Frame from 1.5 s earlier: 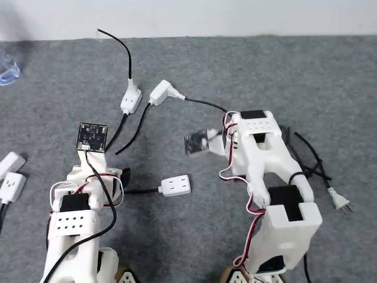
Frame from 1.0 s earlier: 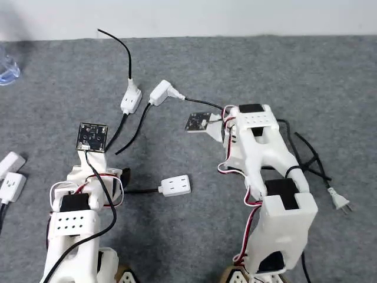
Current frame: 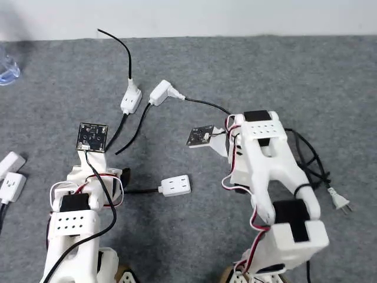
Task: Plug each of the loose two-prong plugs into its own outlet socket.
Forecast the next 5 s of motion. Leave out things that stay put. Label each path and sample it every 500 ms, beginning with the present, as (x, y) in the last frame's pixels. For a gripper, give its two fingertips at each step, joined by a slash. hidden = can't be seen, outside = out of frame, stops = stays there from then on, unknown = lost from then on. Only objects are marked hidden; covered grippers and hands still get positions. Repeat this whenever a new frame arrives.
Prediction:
left gripper: (101, 169)/(127, 169) (102, 170)/(128, 170) (102, 170)/(128, 172) (102, 170)/(128, 172) (102, 170)/(128, 172) (102, 170)/(128, 172) (105, 170)/(131, 172) (128, 146)/(160, 143) (135, 141)/(168, 137) (138, 143)/(169, 141) (140, 145)/(170, 146)
right gripper: (249, 165)/(243, 190) (248, 165)/(242, 187) (247, 165)/(242, 184) (246, 169)/(245, 186) (240, 170)/(244, 185) (240, 170)/(244, 185) (242, 166)/(244, 179) (212, 151)/(210, 163) (195, 149)/(191, 162) (190, 152)/(185, 164) (187, 154)/(182, 166)

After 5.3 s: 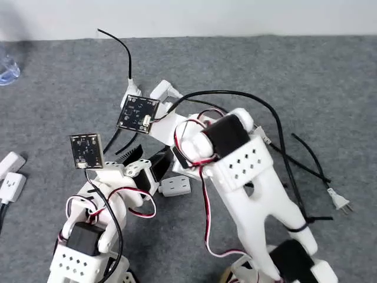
left gripper: (141, 146)/(170, 147) (142, 147)/(171, 151) (143, 150)/(170, 154) (114, 163)/(140, 163) (85, 176)/(110, 173) (74, 182)/(98, 177) (74, 182)/(99, 177) (74, 182)/(99, 177) (77, 182)/(102, 179) (80, 183)/(105, 181) (97, 171)/(124, 169)
right gripper: (187, 154)/(181, 166) (187, 156)/(181, 169) (186, 157)/(180, 169) (186, 160)/(181, 172) (185, 163)/(183, 175) (185, 166)/(183, 178) (184, 170)/(183, 183) (183, 174)/(182, 187) (179, 166)/(178, 182) (197, 125)/(188, 143) (306, 117)/(292, 123)

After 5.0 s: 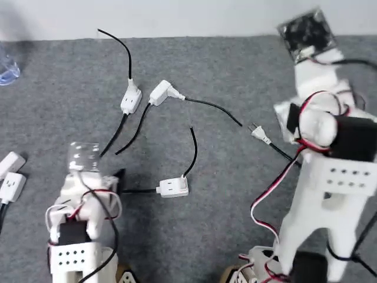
white two-prong plug with black cord: (183, 182) (183, 182) (183, 182) (173, 153) (163, 124) (153, 96) (162, 98) (169, 107) (174, 112) stops
white outlet socket with black cord: (173, 187) (173, 187) (173, 187) (164, 162) (155, 136) (145, 110) (156, 115) (164, 120) (168, 124) stops
left gripper: (97, 171)/(124, 169) (154, 192)/(164, 218) (168, 180)/(176, 208) (158, 154)/(167, 177) (148, 128)/(158, 147) (138, 101)/(150, 116) (151, 105)/(161, 121) (147, 104)/(162, 123) (94, 110)/(113, 130) (15, 142)/(31, 162) (5, 173)/(16, 193)
right gripper: (306, 117)/(292, 123) (278, 172)/(263, 177) (269, 176)/(252, 182) (271, 175)/(253, 181) (273, 174)/(255, 180) (274, 173)/(257, 179) (274, 173)/(257, 179) (273, 175)/(256, 181) (272, 176)/(255, 183) stops

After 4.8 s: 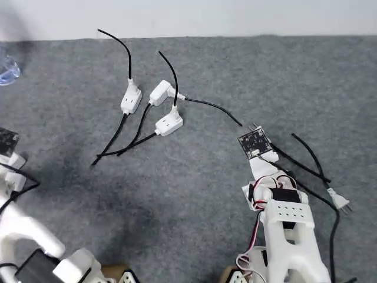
white outlet socket with black cord: (12, 187) (10, 185) (8, 183) (7, 180) (12, 181) (20, 185) (29, 188) stops
left gripper: (6, 174)/(16, 195) (4, 171)/(16, 192) (2, 169)/(16, 189) (0, 160)/(8, 174) (0, 154)/(3, 165) (0, 152)/(4, 165) (0, 150)/(6, 165) (0, 147)/(4, 160) (0, 146)/(4, 159) (0, 139)/(7, 152) (13, 117)/(22, 130)
right gripper: (270, 177)/(254, 185) (269, 177)/(253, 185) (268, 178)/(252, 186) (268, 178)/(252, 186) (268, 178)/(251, 186) (268, 178)/(251, 187) (267, 179)/(251, 187) (263, 182)/(247, 192) stops

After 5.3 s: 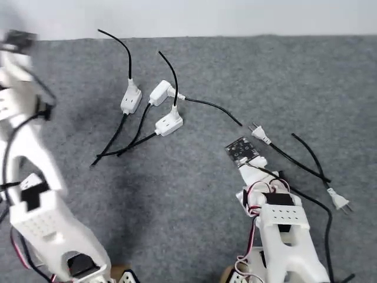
white outlet socket with black cord: hidden (125, 156) (162, 206) (163, 206) (163, 206) (164, 206) (165, 205) stops
left gripper: (32, 106)/(46, 118) (127, 141)/(140, 154) (165, 195)/(172, 212) (165, 195)/(171, 214) (165, 196)/(169, 215) (164, 195)/(168, 215) (163, 193)/(167, 214) (162, 191)/(166, 214) (161, 191)/(165, 214) (161, 193)/(166, 214) (161, 195)/(164, 217)
right gripper: (266, 182)/(249, 192) (277, 182)/(260, 187) (285, 182)/(267, 185) (285, 182)/(267, 185) (284, 181)/(266, 184) stops

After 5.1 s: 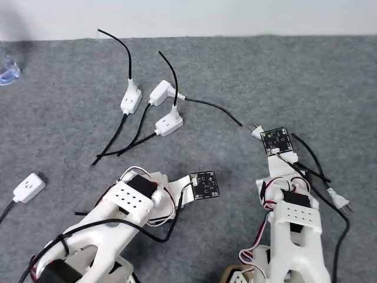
white outlet socket with black cord: (167, 203) (167, 203) (160, 202) (151, 183) (153, 170) (153, 170) (151, 170) (161, 178) (168, 180) (160, 174) (152, 167)
left gripper: (161, 196)/(163, 218) (161, 193)/(164, 217) (156, 193)/(161, 213) (151, 175)/(159, 192) (145, 159)/(153, 176) (147, 160)/(154, 179) (147, 160)/(153, 179) (160, 168)/(163, 187) (167, 171)/(166, 190) (158, 165)/(159, 184) (149, 159)/(153, 179)

